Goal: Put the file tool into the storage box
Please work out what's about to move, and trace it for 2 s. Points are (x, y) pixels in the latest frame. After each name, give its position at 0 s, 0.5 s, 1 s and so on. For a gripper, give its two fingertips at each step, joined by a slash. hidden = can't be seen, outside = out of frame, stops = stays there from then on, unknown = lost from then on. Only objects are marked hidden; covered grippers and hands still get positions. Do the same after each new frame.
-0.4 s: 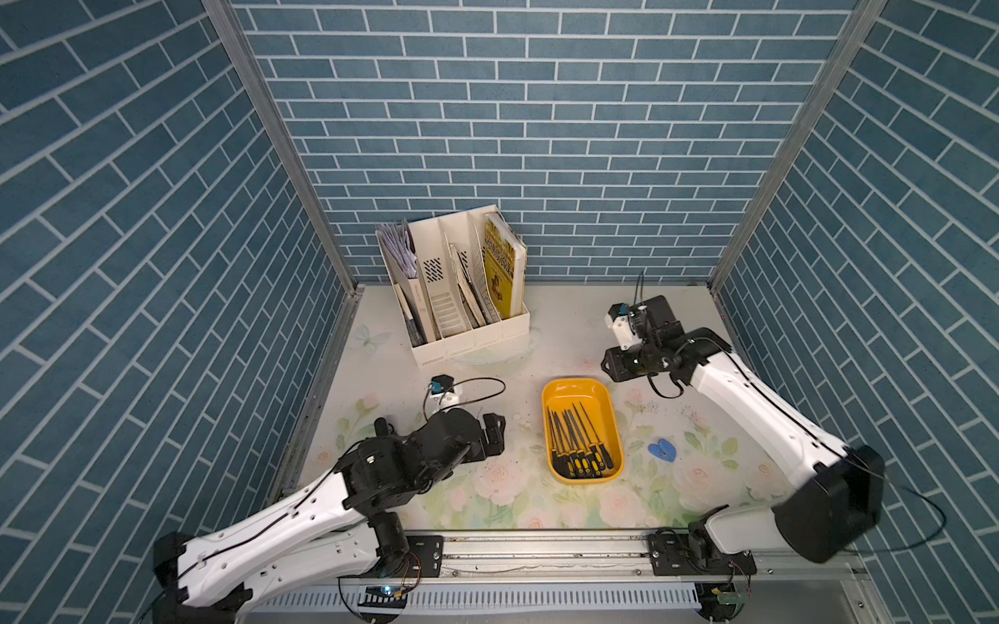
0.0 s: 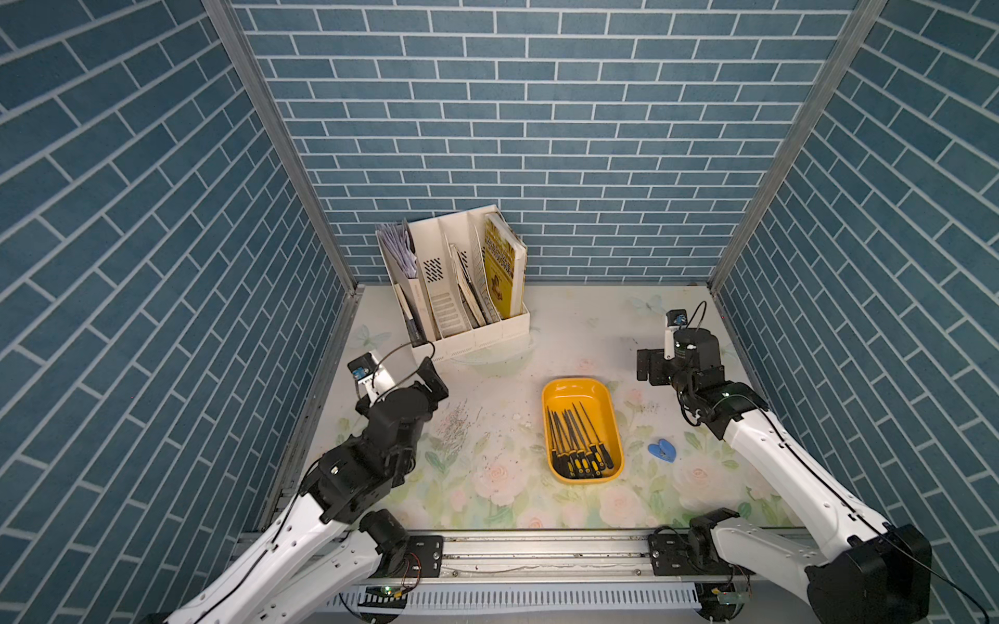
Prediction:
robot's left gripper: (388, 381)/(430, 360) (358, 392)/(400, 374) (373, 377)/(412, 366) stops
robot's right gripper: (641, 353)/(684, 350) (677, 368)/(719, 377) (667, 372)/(709, 378) (661, 369)/(703, 372) (662, 364)/(704, 368)

